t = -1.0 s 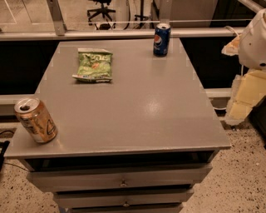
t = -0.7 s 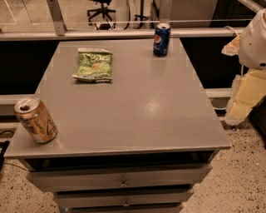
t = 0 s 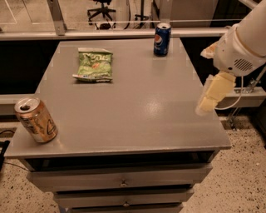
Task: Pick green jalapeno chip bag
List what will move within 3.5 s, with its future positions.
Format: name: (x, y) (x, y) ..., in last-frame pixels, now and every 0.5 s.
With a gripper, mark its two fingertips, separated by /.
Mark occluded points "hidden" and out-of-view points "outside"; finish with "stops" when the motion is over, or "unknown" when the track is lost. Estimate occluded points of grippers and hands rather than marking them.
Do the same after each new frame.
green jalapeno chip bag: (94, 65) (94, 65) (94, 65) (94, 65) (93, 65) (91, 65) (89, 62) (87, 60)
robot gripper: (200, 112)/(202, 54) (170, 101)/(179, 52) (142, 88)/(158, 49) (114, 87)/(132, 53) (95, 87)/(113, 58) (86, 84)/(102, 60) (86, 76)/(96, 60) (85, 68)/(90, 60)

